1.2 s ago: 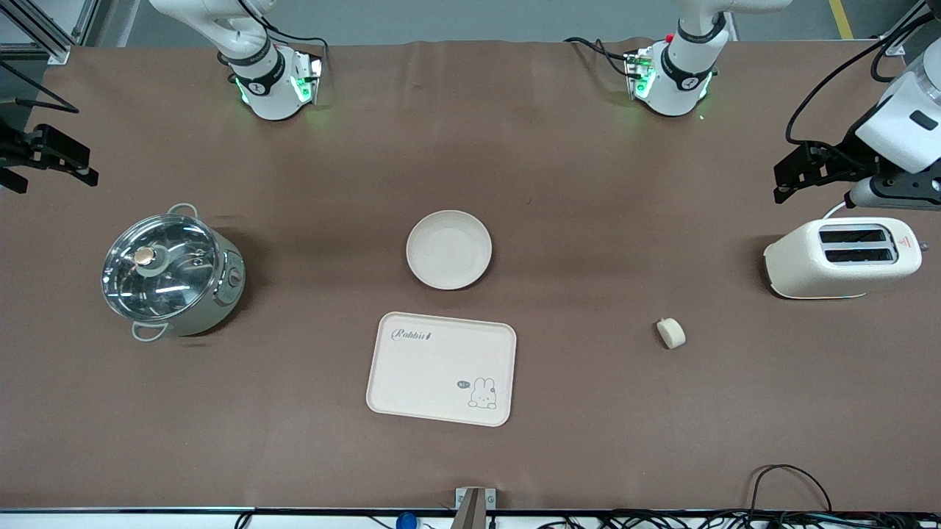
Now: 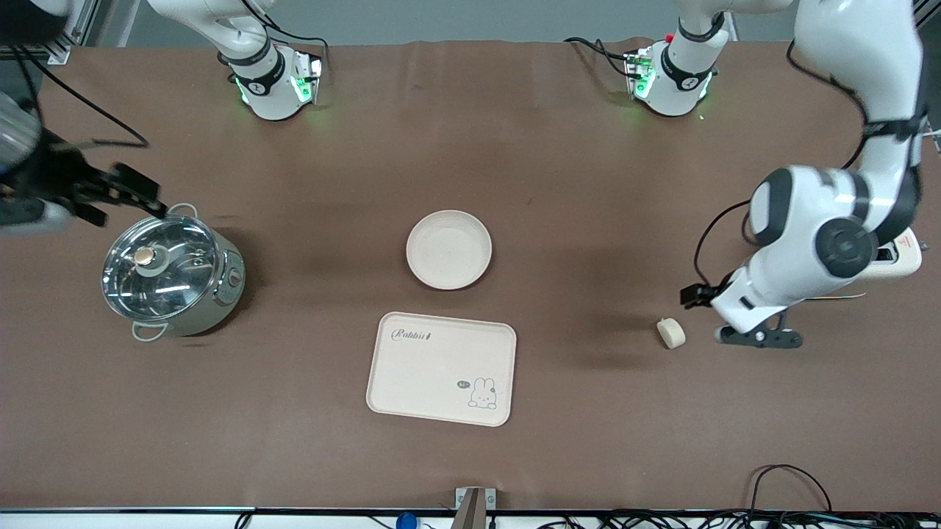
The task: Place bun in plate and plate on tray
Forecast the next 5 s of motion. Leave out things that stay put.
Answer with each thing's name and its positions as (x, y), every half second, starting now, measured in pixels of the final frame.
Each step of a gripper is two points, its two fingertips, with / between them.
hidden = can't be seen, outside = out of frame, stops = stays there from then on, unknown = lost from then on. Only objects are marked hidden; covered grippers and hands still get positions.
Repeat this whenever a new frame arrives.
small white bun: (670, 332) (670, 332) (667, 332) (637, 327) (499, 264) (448, 260) (447, 260) (445, 260) (444, 260) (449, 270) (449, 303)
round cream plate: (448, 248) (448, 248) (448, 248) (448, 248) (448, 248) (448, 248) (448, 248) (448, 248) (448, 248) (454, 259) (455, 293)
robot's left gripper: (687, 306)/(733, 309) (664, 334)/(704, 336) (656, 337)/(680, 338) (638, 333)/(641, 333) (503, 271)/(505, 270) (448, 255)/(461, 249) (471, 275)/(507, 264) (591, 307)/(636, 308) (722, 283)/(779, 290) (729, 225)/(793, 233) (755, 210)/(819, 216)
robot's right gripper: (111, 223)/(167, 217) (267, 261)/(311, 255) (310, 246)/(352, 241) (325, 245)/(365, 241) (348, 238)/(388, 235) (365, 237)/(402, 236) (387, 242)/(421, 243) (402, 247)/(416, 247) (405, 252)/(414, 253) (409, 255)/(412, 255) (419, 278)/(421, 278)

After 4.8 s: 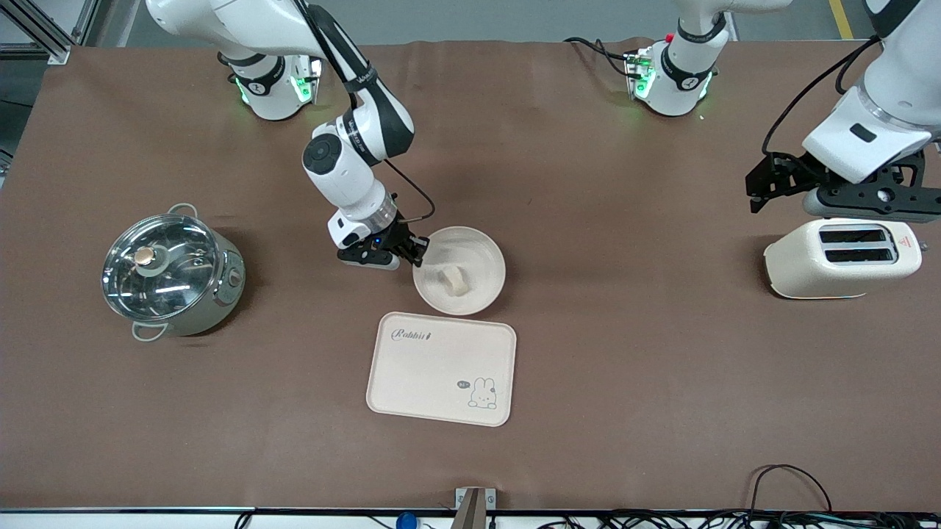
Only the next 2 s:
small white bun: (454, 281) (439, 348) (432, 367) stops
round cream plate: (459, 270) (446, 338) (438, 357) stops
robot's left gripper: (755, 208)/(821, 214) (777, 214)/(842, 218) (782, 214)/(848, 217) stops
robot's right gripper: (417, 264)/(419, 265) (404, 328)/(406, 328) (397, 349)/(398, 349) (390, 347)/(407, 351) (338, 322)/(374, 329)

